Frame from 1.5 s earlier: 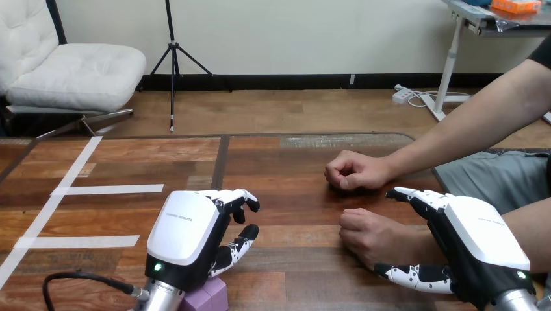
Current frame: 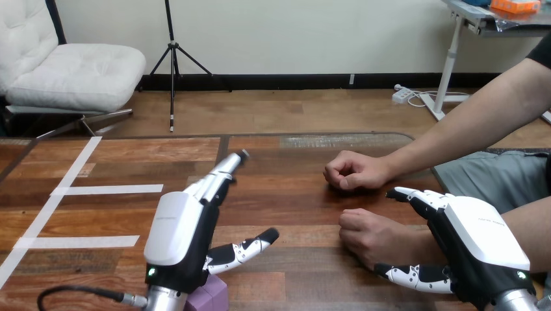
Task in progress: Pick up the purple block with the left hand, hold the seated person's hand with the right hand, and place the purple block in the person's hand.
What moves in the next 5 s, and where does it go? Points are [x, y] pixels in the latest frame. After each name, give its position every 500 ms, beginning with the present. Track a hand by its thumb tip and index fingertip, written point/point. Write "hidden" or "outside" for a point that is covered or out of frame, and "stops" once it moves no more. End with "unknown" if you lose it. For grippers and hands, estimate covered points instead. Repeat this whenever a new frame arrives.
purple block: [205, 296] [205, 296] [205, 296] [205, 296] [205, 295] [205, 294] [204, 293] [203, 291] [199, 289] [183, 290] hidden
left robot hand: [276, 232]/[246, 154] [269, 222]/[219, 138] [261, 217]/[211, 134] [260, 242]/[227, 159] [257, 269]/[232, 189] [254, 295]/[233, 217] [256, 309]/[231, 225] [256, 305]/[226, 217] [245, 294]/[214, 227] [221, 274]/[204, 250] [209, 269]/[198, 265]

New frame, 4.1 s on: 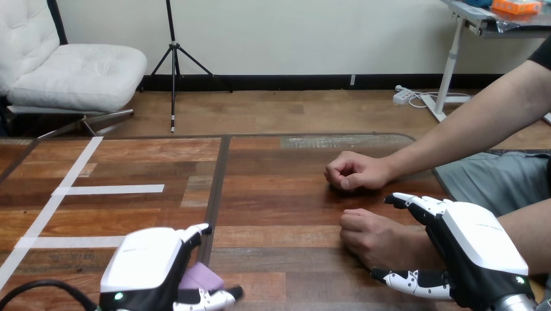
purple block: [198, 289] [179, 290] hidden hidden hidden [112, 310] stops
left robot hand: [242, 292]/[211, 229] [216, 269]/[202, 255] [209, 270]/[197, 266] [207, 278]/[193, 273] [208, 280]/[193, 275] [210, 278]/[193, 275] [221, 277]/[205, 275] [235, 274]/[221, 266] [236, 270]/[227, 250] [235, 260]/[226, 234] [235, 245]/[223, 217]

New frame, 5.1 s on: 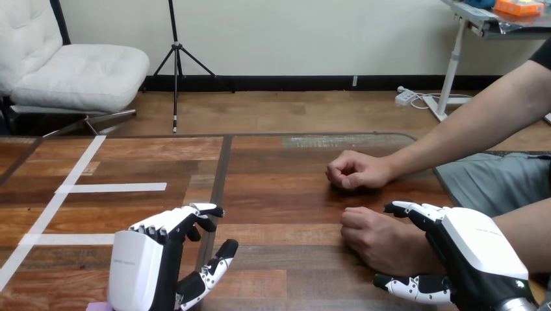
left robot hand: [235, 242]/[223, 214] [232, 241]/[220, 212] [234, 243]/[223, 211] [238, 246]/[224, 207] [244, 249]/[219, 195] [251, 252]/[210, 178] [257, 256]/[203, 164] [257, 257]/[204, 164] [256, 256]/[201, 164] [254, 254]/[196, 163] [255, 254]/[195, 162]

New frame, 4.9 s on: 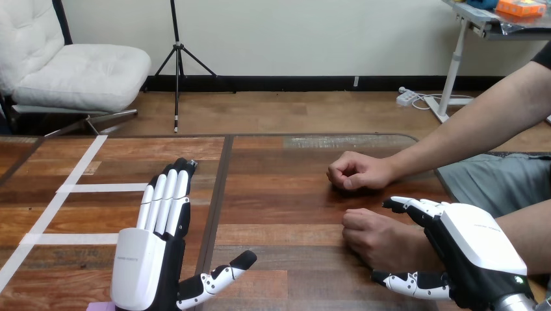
left robot hand: [255, 254]/[195, 162] [254, 253]/[195, 162] [254, 252]/[189, 157] [251, 239]/[177, 141] [248, 227]/[168, 126] [246, 224]/[163, 122] [236, 224]/[150, 123] [225, 231]/[138, 131] [220, 234]/[132, 137] [215, 236]/[125, 140] [208, 243]/[111, 147]

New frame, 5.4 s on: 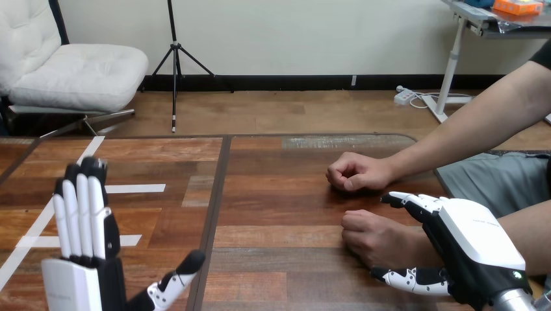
purple block: hidden hidden hidden hidden hidden hidden [114, 294] [115, 293] [118, 291] [122, 289] [127, 287]
left robot hand: [201, 254]/[102, 162] [209, 262]/[114, 171] [216, 266]/[128, 177] [223, 260]/[141, 172] [222, 250]/[142, 167] [224, 242]/[148, 162] [226, 236]/[155, 159] [227, 235]/[157, 158] [231, 236]/[164, 157] [240, 241]/[183, 159] [266, 259]/[230, 174]

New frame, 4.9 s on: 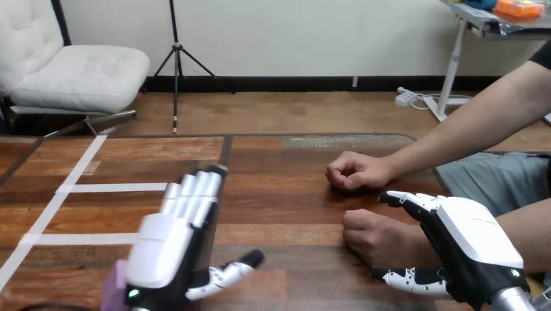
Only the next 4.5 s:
purple block: [126, 287] [131, 285] hidden [152, 289] [152, 289] [152, 289] hidden hidden [155, 288] [153, 287]
left robot hand: [262, 254]/[224, 168] [284, 277]/[257, 195] [276, 266]/[241, 176] [250, 227]/[196, 129] [250, 220]/[195, 120] [254, 222]/[200, 121] [261, 240]/[216, 137] [253, 273]/[223, 176] [236, 300]/[215, 210] [229, 278]/[204, 185]

